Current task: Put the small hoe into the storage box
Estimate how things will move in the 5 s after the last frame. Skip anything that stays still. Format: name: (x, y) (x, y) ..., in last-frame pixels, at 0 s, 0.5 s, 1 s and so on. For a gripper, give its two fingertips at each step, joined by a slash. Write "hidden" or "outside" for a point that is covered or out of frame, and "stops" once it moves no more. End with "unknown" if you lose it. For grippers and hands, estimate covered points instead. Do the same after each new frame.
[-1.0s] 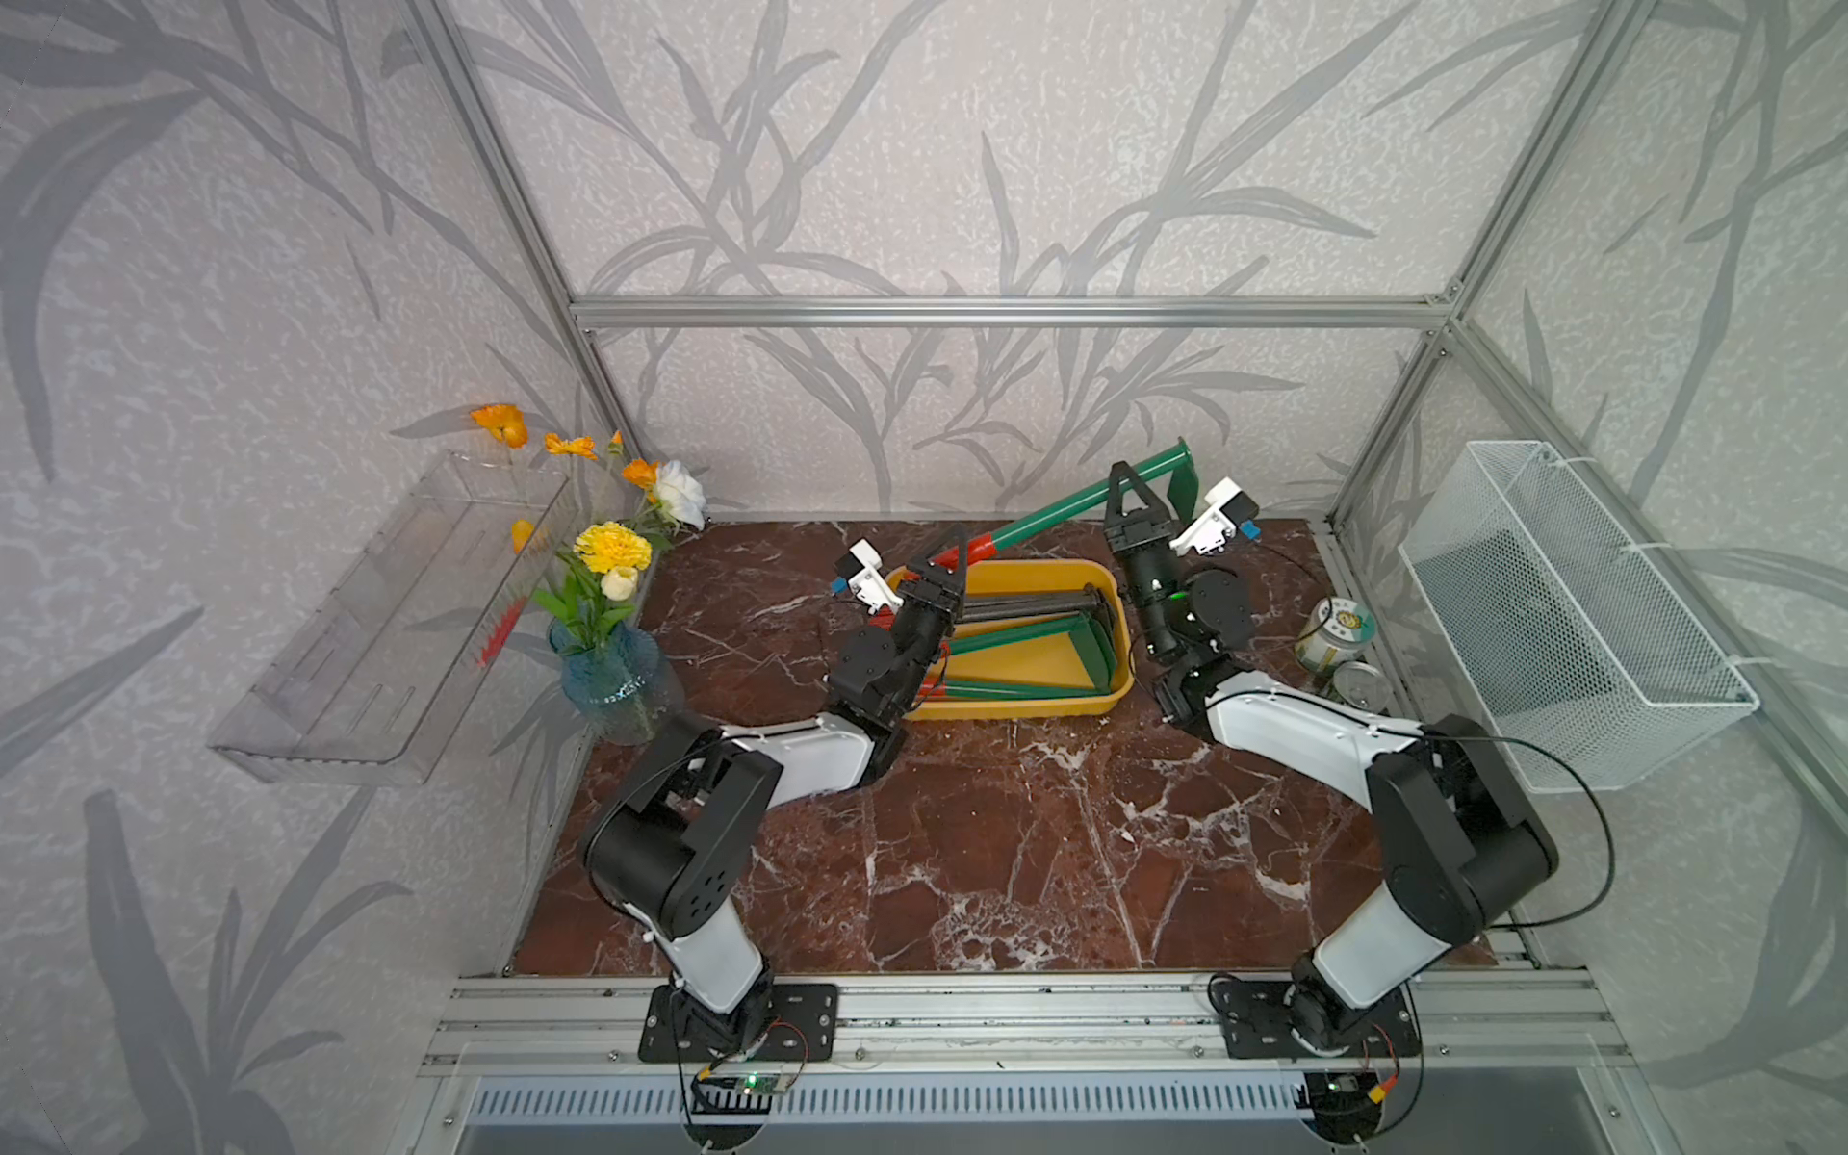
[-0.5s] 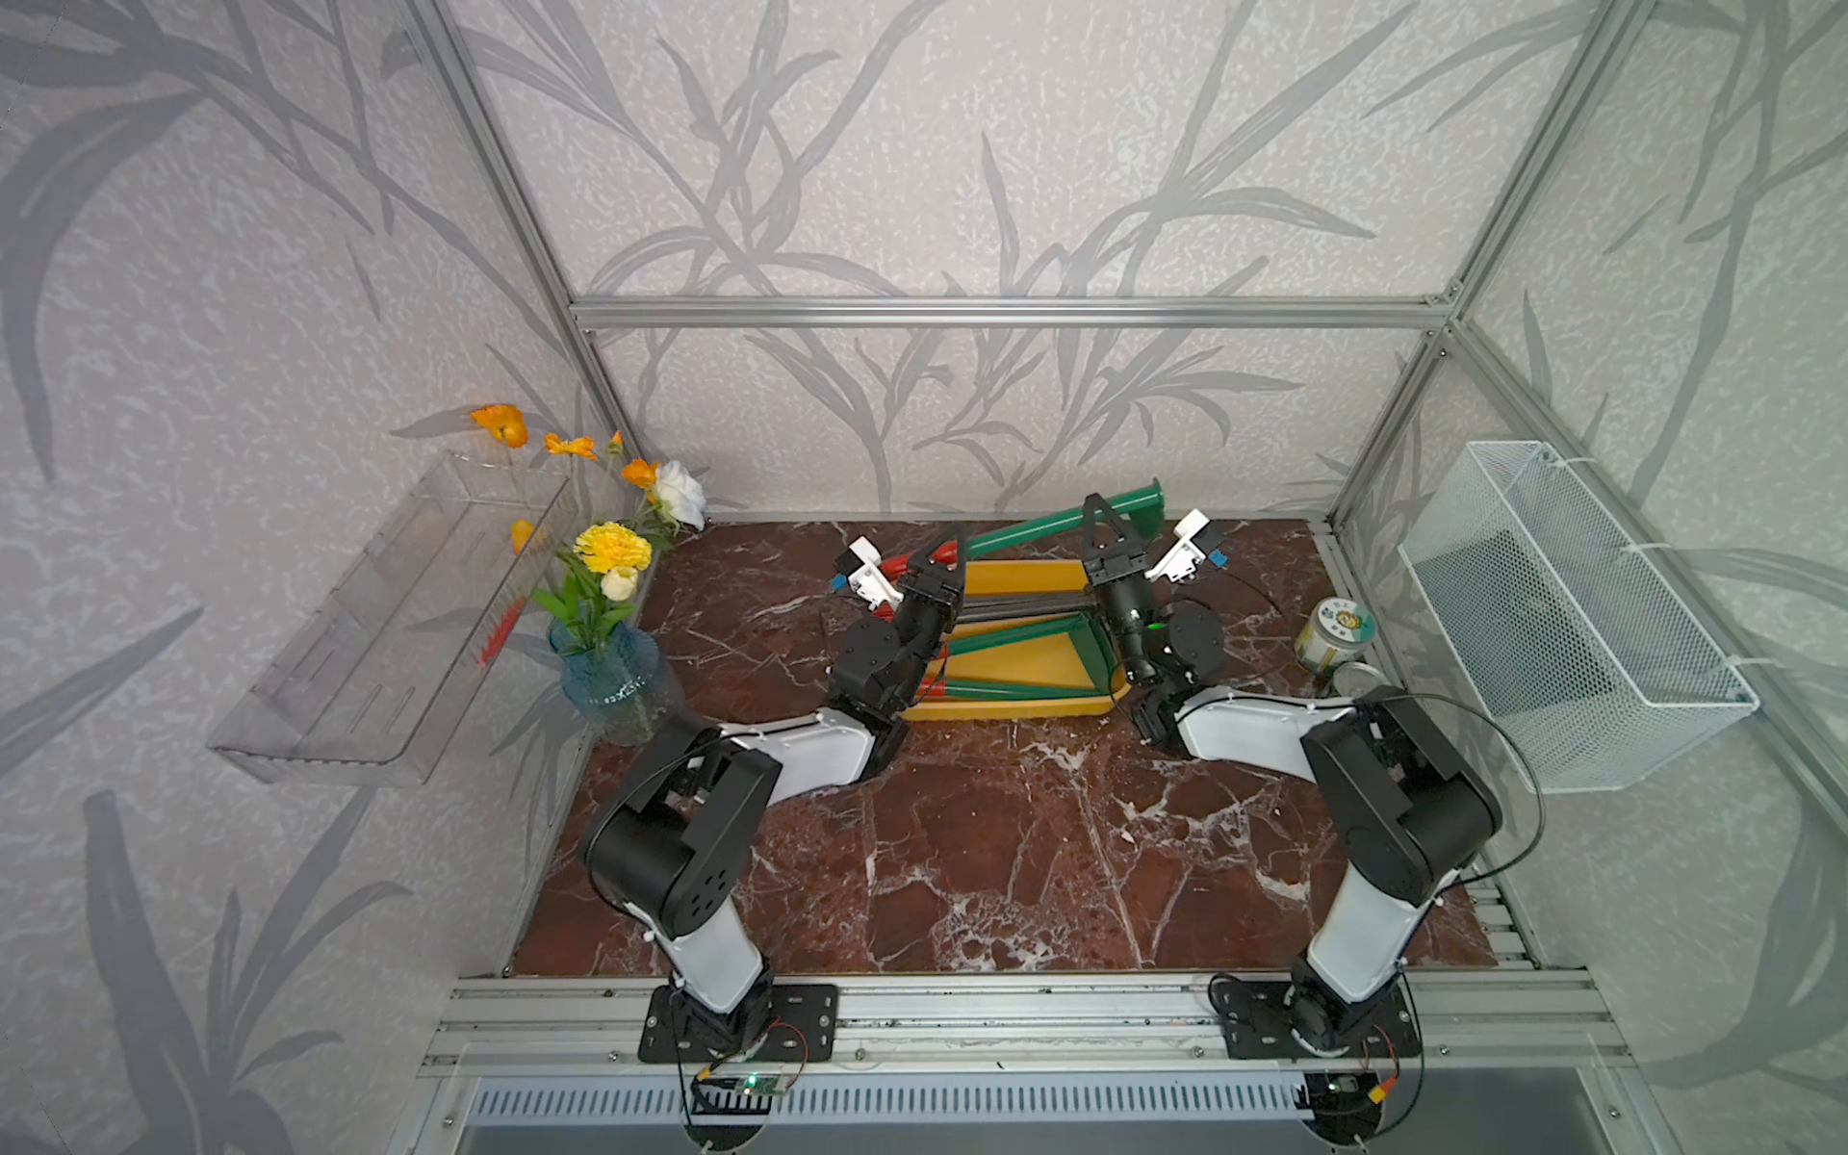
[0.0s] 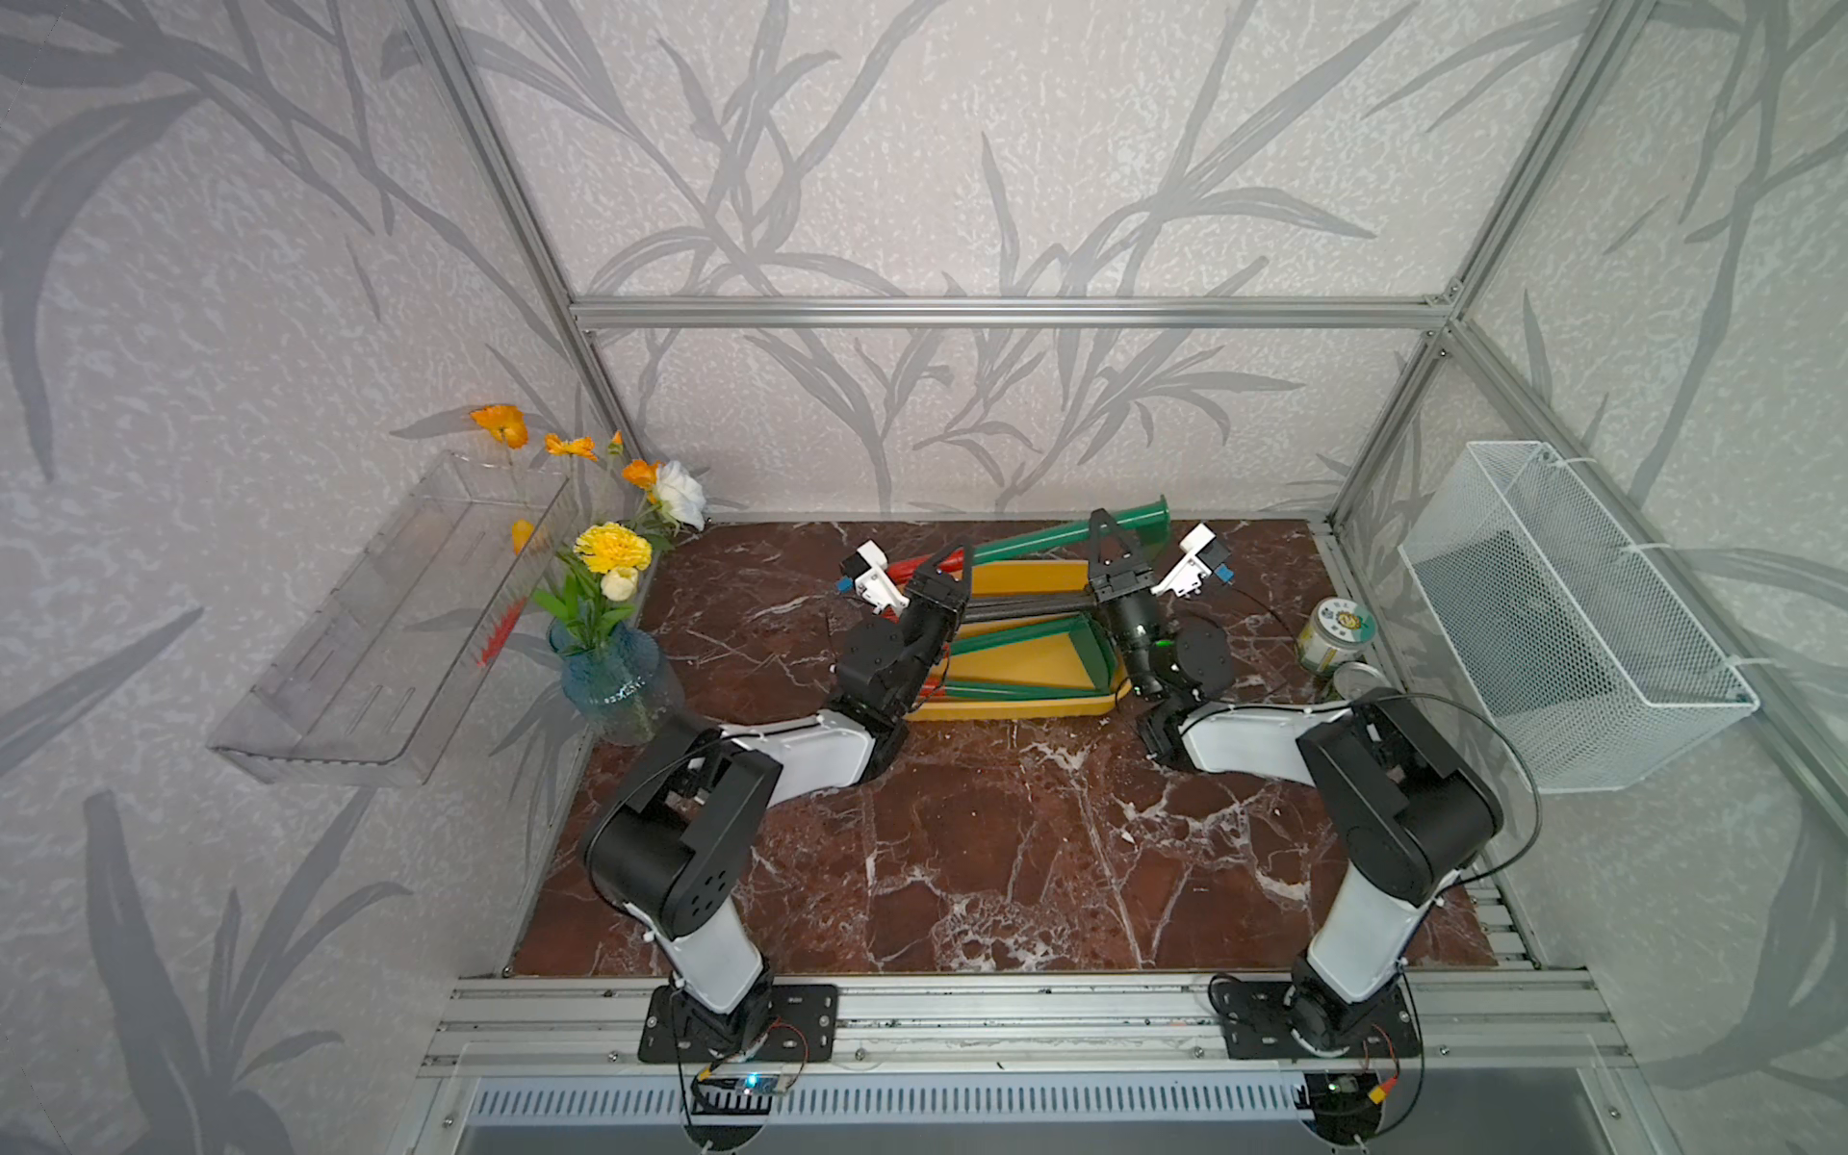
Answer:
green hoe with red handle: (1037, 540) (1031, 534) (1013, 521) (1012, 589) (1016, 616) (1015, 636) (1005, 644) (996, 655) stops
robot's left gripper: (967, 551)/(970, 538) (959, 547)/(964, 535) (919, 509)/(927, 501) (946, 554)/(963, 558) (961, 588)/(977, 593) (962, 598)/(976, 606) (956, 609)/(969, 617) (953, 645)/(966, 650) (935, 656)/(976, 659) (896, 679)/(951, 658) (773, 693)/(846, 679)
robot's right gripper: (1094, 517)/(1095, 521) (1076, 543)/(1085, 551) (1088, 612)/(1109, 618) (1134, 620)/(1160, 616) (1130, 636)/(1154, 634) (1120, 643)/(1142, 641) (1061, 635)/(1080, 632) (1039, 653)/(1057, 650) (1029, 655)/(1046, 651) (1038, 635)/(1066, 629) (1165, 641)/(1240, 639)

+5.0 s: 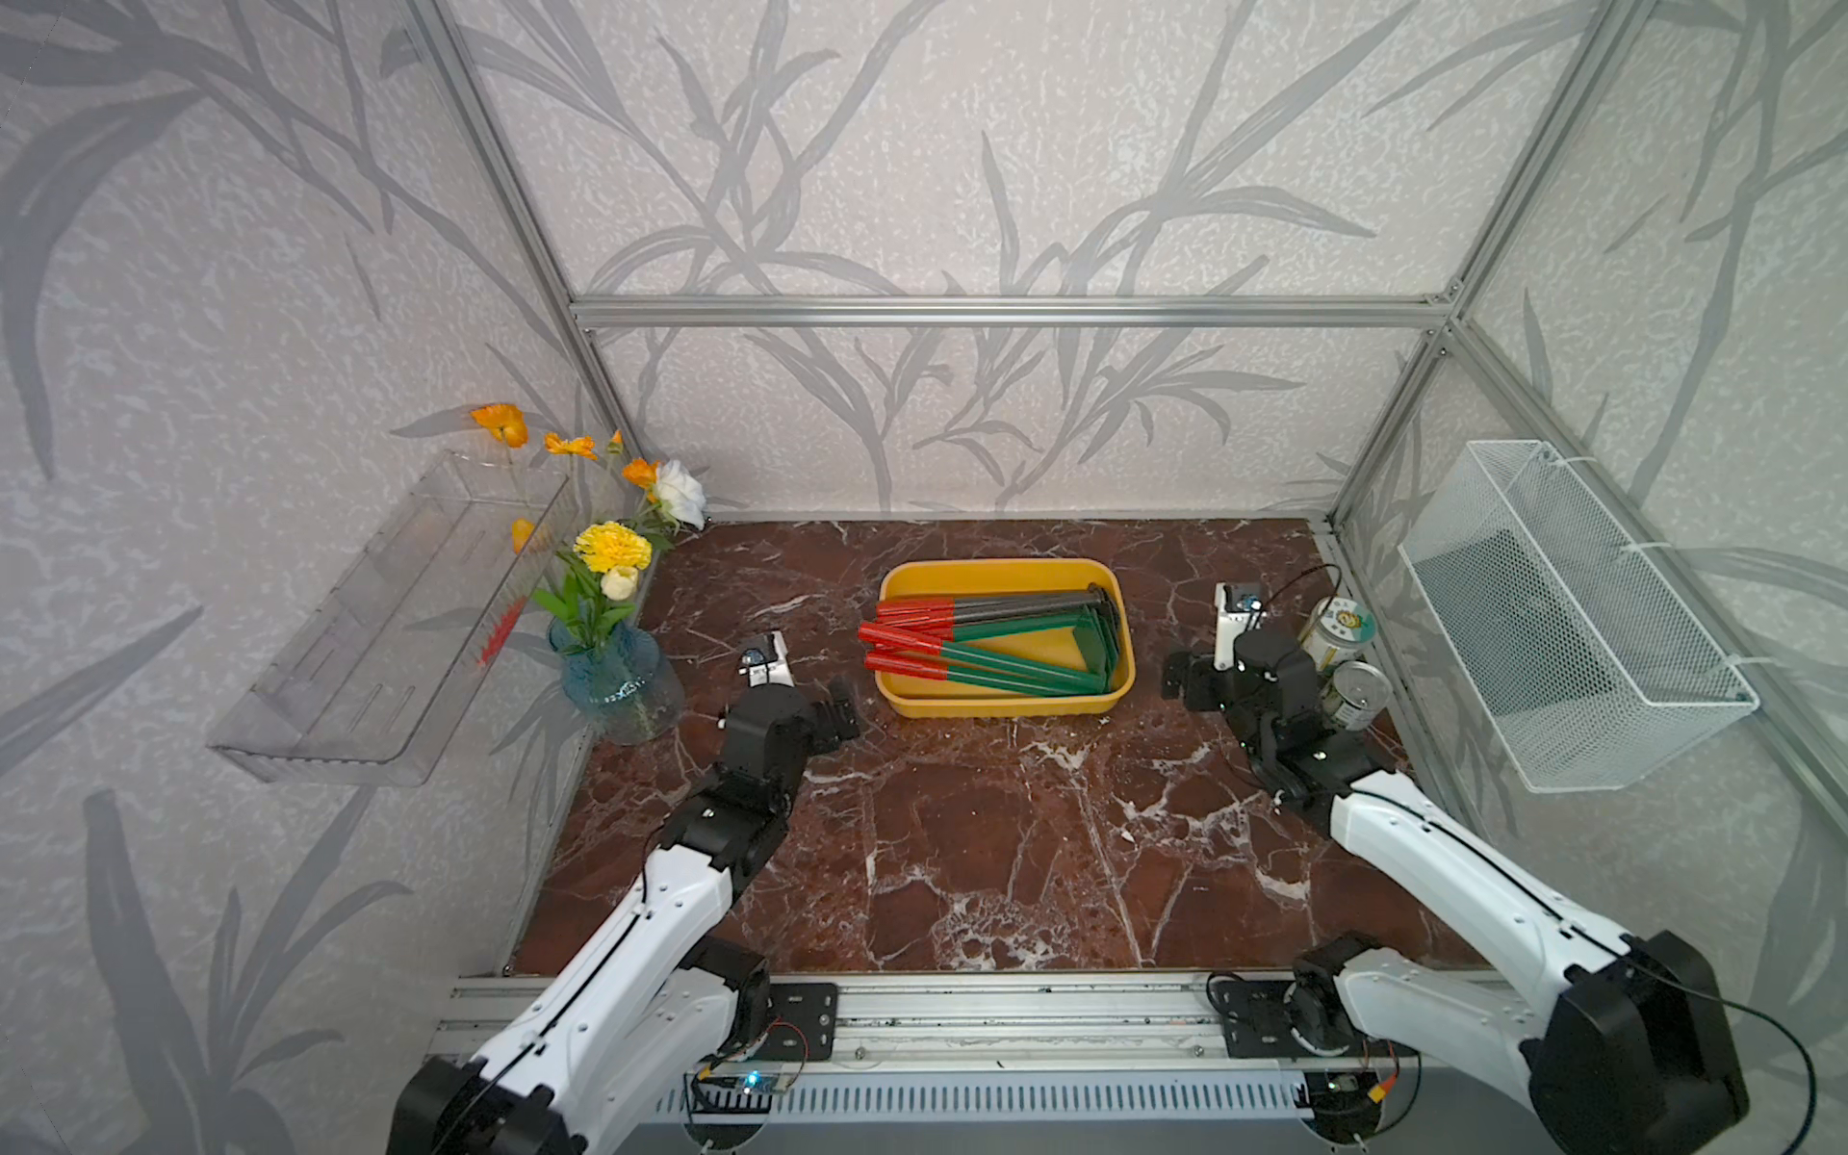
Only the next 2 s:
robot's left gripper: (773, 693)/(846, 679) (728, 704)/(801, 693) (736, 671)/(807, 667) stops
robot's right gripper: (1165, 641)/(1239, 639) (1226, 707)/(1302, 713) (1246, 676)/(1322, 687) (1209, 683)/(1278, 685) (1191, 677)/(1258, 671)

